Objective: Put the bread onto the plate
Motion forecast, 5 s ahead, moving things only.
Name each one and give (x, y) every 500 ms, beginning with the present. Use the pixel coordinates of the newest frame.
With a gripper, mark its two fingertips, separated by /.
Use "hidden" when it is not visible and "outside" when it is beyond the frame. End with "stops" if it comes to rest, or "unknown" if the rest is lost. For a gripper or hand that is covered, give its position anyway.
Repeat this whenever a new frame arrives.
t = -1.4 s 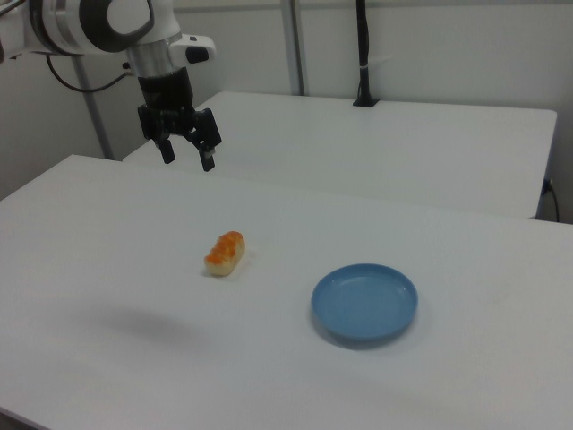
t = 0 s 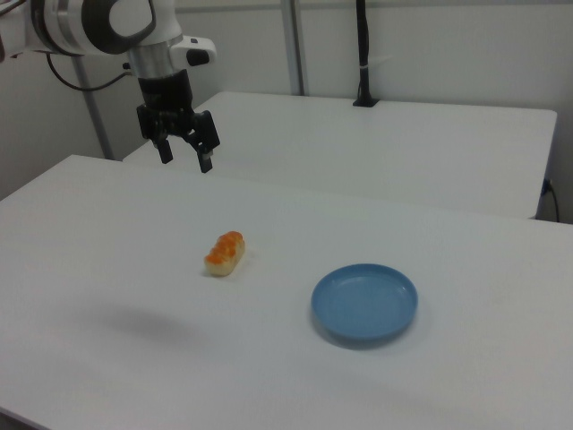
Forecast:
orange-topped bread roll: (225, 254) (225, 254) (225, 254) (225, 254) (227, 254) (227, 253) (227, 251) (227, 250) (263, 263) (313, 282) (362, 300)
gripper: (206, 171)/(170, 163) (208, 177)/(172, 169) (217, 204)/(183, 197) (225, 236)/(192, 229) (232, 252)/(200, 247) (237, 249)/(205, 244) (241, 254)/(210, 249) (232, 263)/(220, 261) (276, 248)/(261, 247) (363, 295)/(344, 293) (383, 315)/(362, 313)

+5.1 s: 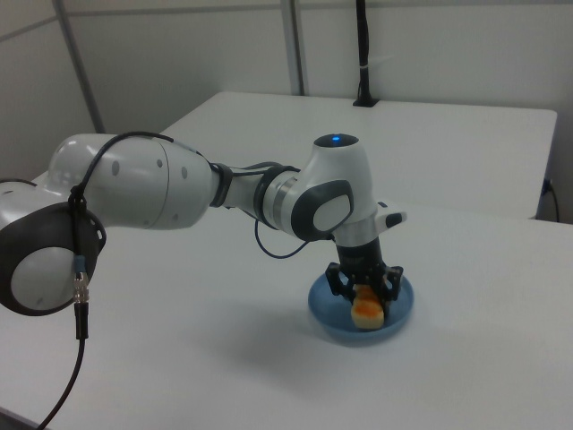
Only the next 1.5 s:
gripper: (385, 315)/(360, 312) (390, 292)/(347, 288) (302, 221)/(267, 215) (204, 172)/(171, 166)

